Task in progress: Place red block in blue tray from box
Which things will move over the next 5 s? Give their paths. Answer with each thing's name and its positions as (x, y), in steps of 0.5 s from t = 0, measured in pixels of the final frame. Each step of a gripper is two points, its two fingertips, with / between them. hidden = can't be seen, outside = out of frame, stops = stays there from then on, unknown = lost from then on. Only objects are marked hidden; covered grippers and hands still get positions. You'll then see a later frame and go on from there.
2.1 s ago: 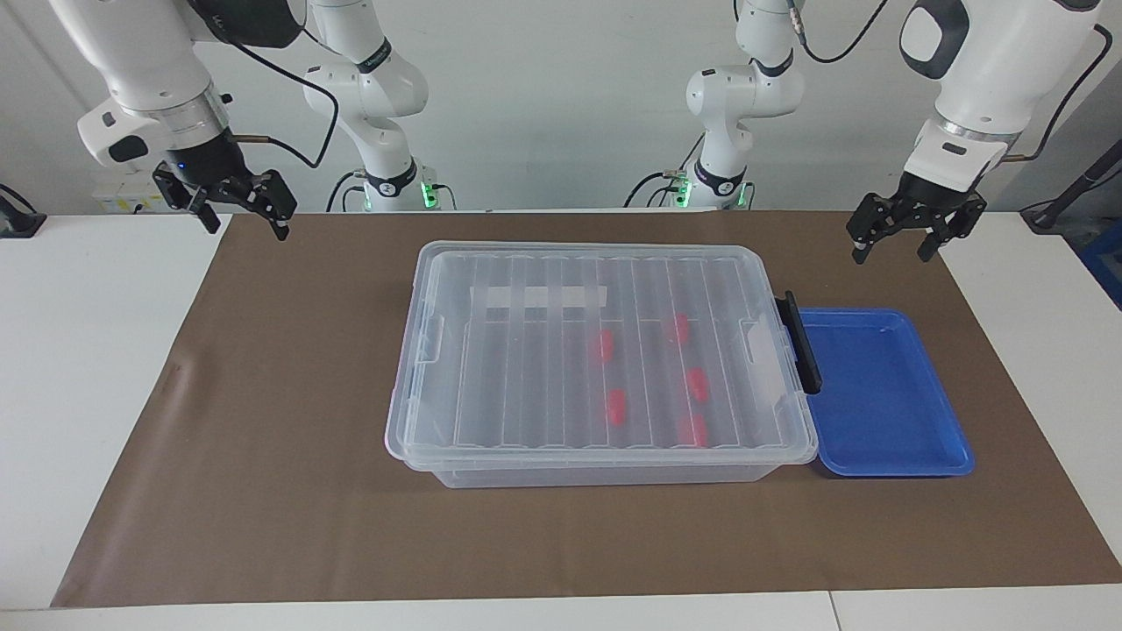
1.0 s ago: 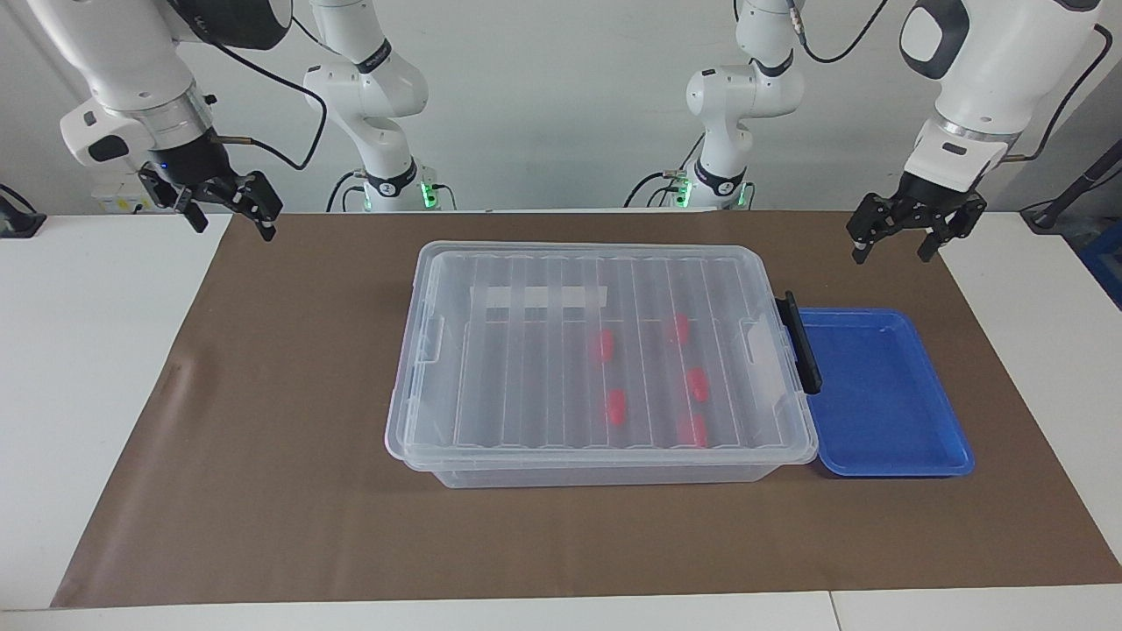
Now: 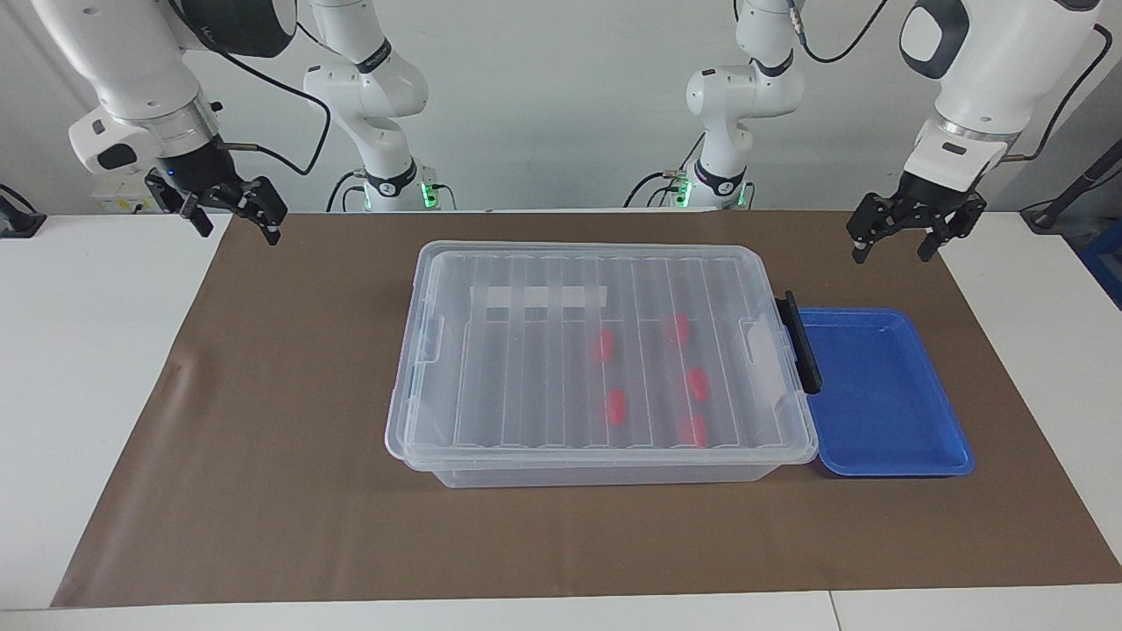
clear plastic lid: (598, 352) (598, 352) (598, 352) (598, 352) (598, 352) (598, 352) (598, 352) (598, 352) (598, 352) (572, 352) (536, 354)
robot's left gripper: (863, 259)/(924, 256) (863, 259)/(924, 256) (863, 259)/(924, 256) (863, 259)/(924, 256) (863, 259)/(924, 256) (863, 259)/(924, 256) (863, 259)/(924, 256) (863, 259)/(924, 256) (859, 259)/(920, 257) (841, 258)/(903, 258) (828, 257)/(885, 257)
robot's right gripper: (210, 232)/(273, 240) (214, 229)/(276, 237) (222, 229)/(285, 236) (228, 223)/(290, 230) (226, 230)/(289, 236) (268, 252)/(328, 253) (359, 311)/(416, 311) (374, 335)/(429, 335) (367, 344)/(421, 345) (336, 347)/(391, 352) (302, 349)/(357, 357)

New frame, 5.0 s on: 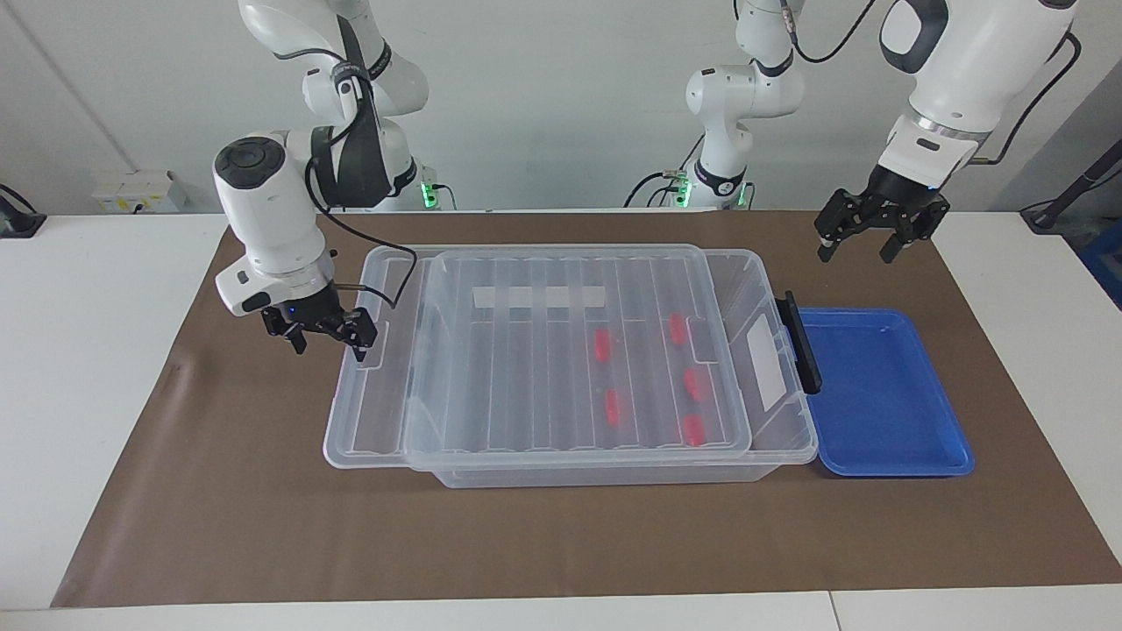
clear plastic lid: (538, 354) (511, 354) (487, 354) stops
red block: (696, 384) (696, 384) (696, 384) (696, 384) (696, 384) (696, 384) (696, 384) (700, 385) (715, 379) (744, 360) (805, 338)
robot's left gripper: (828, 257)/(887, 257) (784, 267)/(835, 261) (721, 315)/(775, 308) (713, 372)/(766, 364) (700, 396)/(748, 389) (689, 397)/(735, 390) (679, 395)/(720, 389) (690, 396)/(706, 394) (703, 391)/(720, 388) (730, 369)/(748, 363) (790, 343)/(810, 338)
robot's right gripper: (304, 349)/(359, 357) (276, 349)/(332, 359) (250, 346)/(305, 359) (246, 340)/(302, 354) (238, 310)/(295, 325) (234, 255)/(292, 269) (239, 234)/(297, 247) stops

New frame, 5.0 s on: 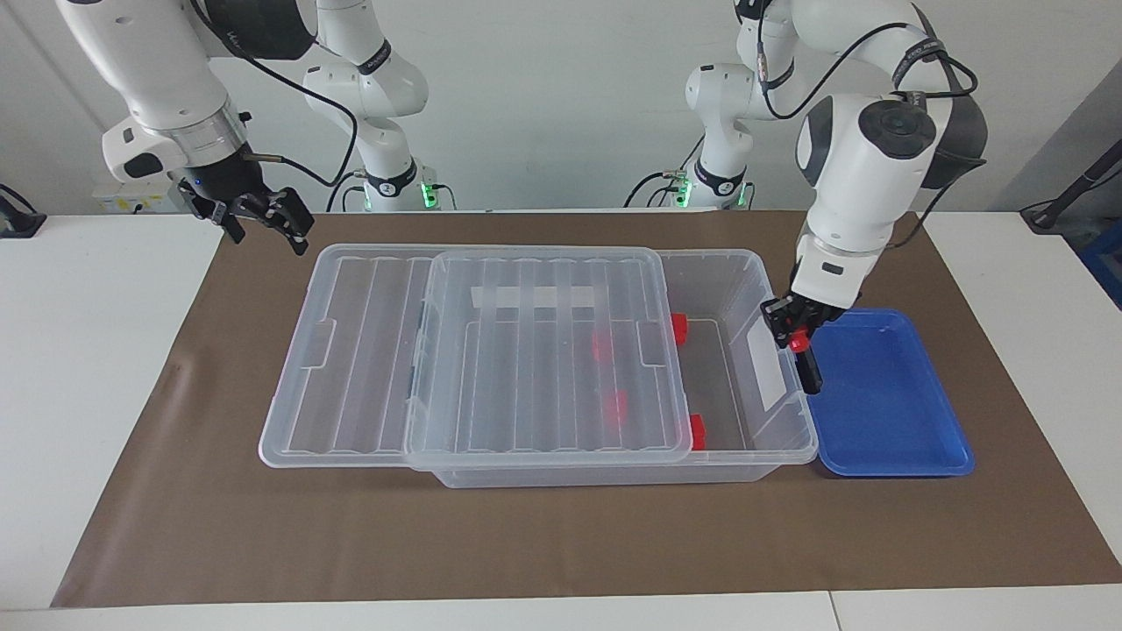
clear plastic lid: (482, 354) (482, 354) (482, 354) (482, 354) (482, 354) (485, 354) (496, 353) (526, 352) (568, 352) (583, 352) (597, 352)
red block: (799, 338) (884, 341) (905, 377) (890, 402) (880, 402) (874, 397) stops
robot's left gripper: (784, 343)/(803, 338) (877, 345)/(899, 344) (912, 378)/(933, 377) (875, 412)/(893, 411) (869, 407)/(886, 406) (858, 404)/(892, 401) (880, 392)/(932, 390) (888, 324)/(949, 326) (881, 283)/(944, 286) (860, 240)/(925, 246) (844, 231)/(909, 239)
robot's right gripper: (241, 238)/(300, 249) (241, 238)/(300, 250) (238, 251)/(294, 261) (232, 300)/(268, 303) (237, 386)/(238, 386) (263, 409)/(264, 409) (286, 406)/(287, 406) (319, 405)/(320, 405) (366, 400)/(366, 400) (383, 397)/(383, 397) (391, 395)/(392, 395)

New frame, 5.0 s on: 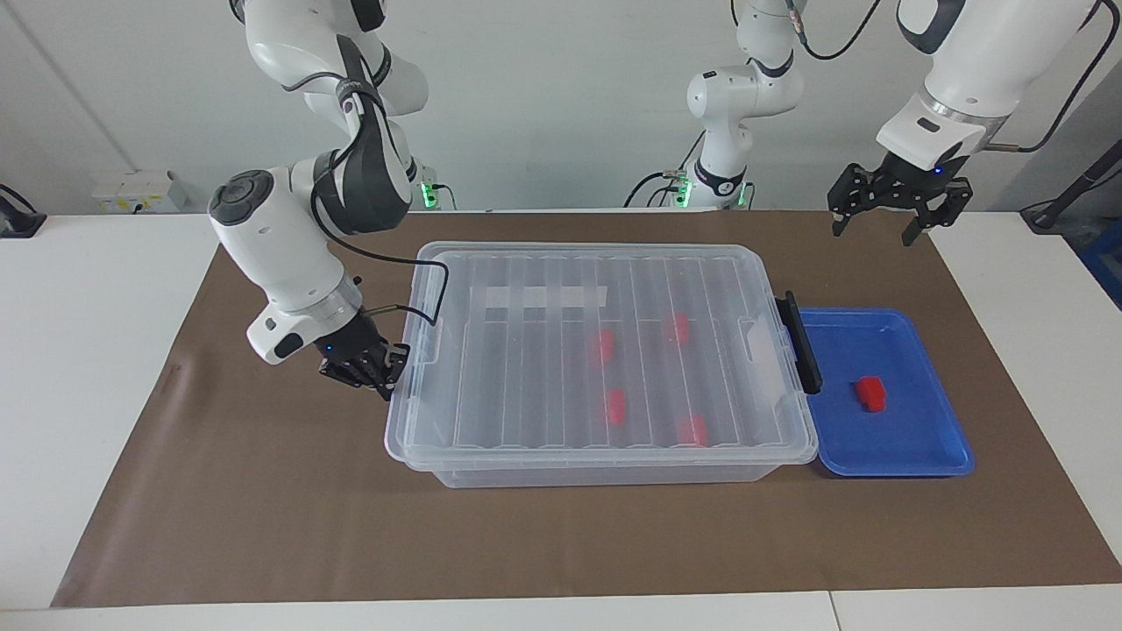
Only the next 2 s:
robot's right gripper: (390, 395)/(390, 395) (335, 372)/(345, 372) (255, 275)/(315, 278) (240, 234)/(301, 243) (239, 234)/(300, 243)

